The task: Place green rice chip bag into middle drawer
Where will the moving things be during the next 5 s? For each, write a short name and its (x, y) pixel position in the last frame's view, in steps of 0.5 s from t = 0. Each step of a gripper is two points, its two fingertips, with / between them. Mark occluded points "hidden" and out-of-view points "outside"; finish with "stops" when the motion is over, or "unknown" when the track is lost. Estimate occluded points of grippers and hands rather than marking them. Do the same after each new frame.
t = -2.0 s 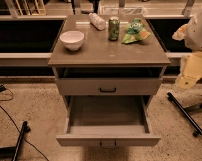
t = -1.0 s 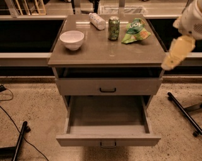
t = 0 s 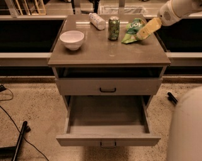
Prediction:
green rice chip bag: (136, 31) (136, 31) (136, 31) (136, 31) (136, 30) (136, 29) (137, 28) (134, 26) (132, 24) (129, 22) (128, 20)
robot gripper: (138, 38)/(138, 35) (135, 24)/(134, 21) (129, 21)/(128, 18) (126, 28)/(125, 25) (128, 31)/(127, 27) (132, 32)/(131, 27) (136, 32)/(135, 27) (136, 31)/(135, 23) (136, 29)/(134, 18) (136, 27)/(134, 15) (134, 25)/(132, 13)

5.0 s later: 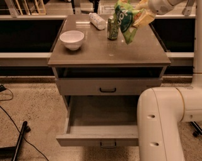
green rice chip bag: (128, 20) (122, 23) (115, 30) (109, 34) (102, 39) (95, 50) (96, 62) (104, 74) (107, 83) (111, 91) (117, 100)
robot gripper: (134, 25)/(132, 13) (132, 30)/(128, 16) (130, 37)/(122, 24) (127, 42)/(117, 29) (120, 45)/(109, 34) (114, 51)/(102, 44) (114, 57)/(101, 56) (118, 66)/(107, 68) (120, 74)/(110, 76) (121, 82)/(113, 84) (125, 92)/(117, 94)

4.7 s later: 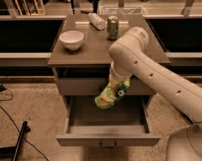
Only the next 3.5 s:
green rice chip bag: (112, 93) (119, 104) (125, 114) (124, 115) (122, 116) (122, 116) (121, 118) (121, 120)
robot gripper: (122, 85)/(114, 87) (127, 95)/(119, 97) (132, 106)/(125, 108) (132, 111)/(125, 110) (131, 113)/(124, 111) (130, 114)/(123, 112) (132, 116)/(121, 111) (133, 117)/(120, 110)

